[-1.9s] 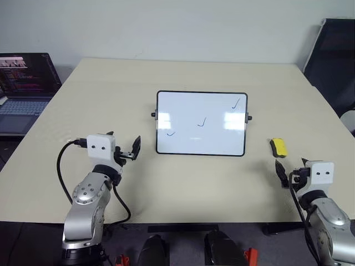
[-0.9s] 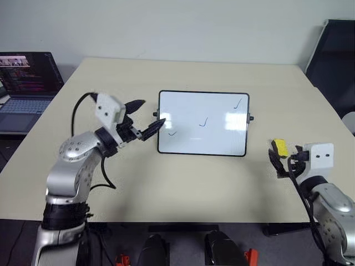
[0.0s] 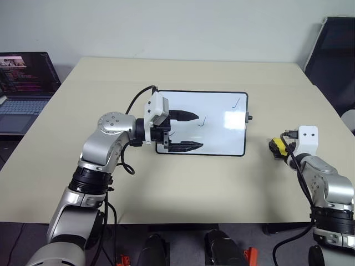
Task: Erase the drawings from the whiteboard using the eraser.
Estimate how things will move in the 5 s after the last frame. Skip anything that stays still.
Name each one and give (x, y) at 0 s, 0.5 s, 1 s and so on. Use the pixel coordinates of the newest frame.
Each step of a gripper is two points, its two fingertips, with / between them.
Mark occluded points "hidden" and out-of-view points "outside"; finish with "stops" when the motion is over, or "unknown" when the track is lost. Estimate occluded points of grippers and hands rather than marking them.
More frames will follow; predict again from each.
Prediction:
yellow and black eraser: (278, 147) (278, 146) (267, 147) (246, 117) (243, 107) (243, 103) (239, 106) (230, 115) (222, 136) (215, 128) (214, 121)
left gripper: (199, 117)/(204, 145) (198, 120)/(203, 147) (197, 121)/(203, 147) (193, 109)/(203, 134) (190, 112)/(200, 137) (189, 117)/(198, 142) (186, 120)/(196, 144) (174, 122)/(186, 144) (154, 129)/(170, 146) (150, 129)/(166, 147) (151, 131)/(166, 150)
right gripper: (270, 141)/(287, 140) (270, 141)/(285, 140) (259, 143)/(272, 141) (237, 113)/(251, 111) (234, 105)/(248, 100) (235, 102)/(248, 98) (231, 106)/(243, 100) (222, 113)/(236, 110) (212, 133)/(227, 131) (205, 126)/(220, 122) (206, 121)/(218, 115)

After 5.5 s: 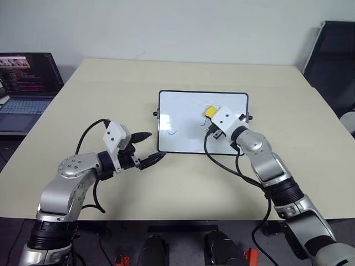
yellow and black eraser: (214, 116) (214, 118) (213, 126) (215, 150) (196, 141) (177, 126) (178, 129) (184, 123) (207, 135) (244, 141) (272, 144)
left gripper: (152, 134)/(166, 153) (151, 135)/(165, 154) (150, 138)/(164, 156) (140, 144)/(156, 160) (134, 147)/(150, 162) (133, 149)/(149, 165) (134, 149)/(149, 164) (138, 146)/(153, 162) (164, 143)/(175, 161) (204, 139)/(209, 162) (239, 139)/(238, 166)
right gripper: (207, 117)/(217, 110) (207, 120)/(217, 113) (204, 126)/(217, 120) (202, 150)/(216, 144) (185, 142)/(197, 135) (171, 130)/(178, 120) (173, 133)/(178, 123) (178, 127)/(185, 117) (201, 137)/(209, 129) (237, 139)/(249, 134) (265, 139)/(278, 137)

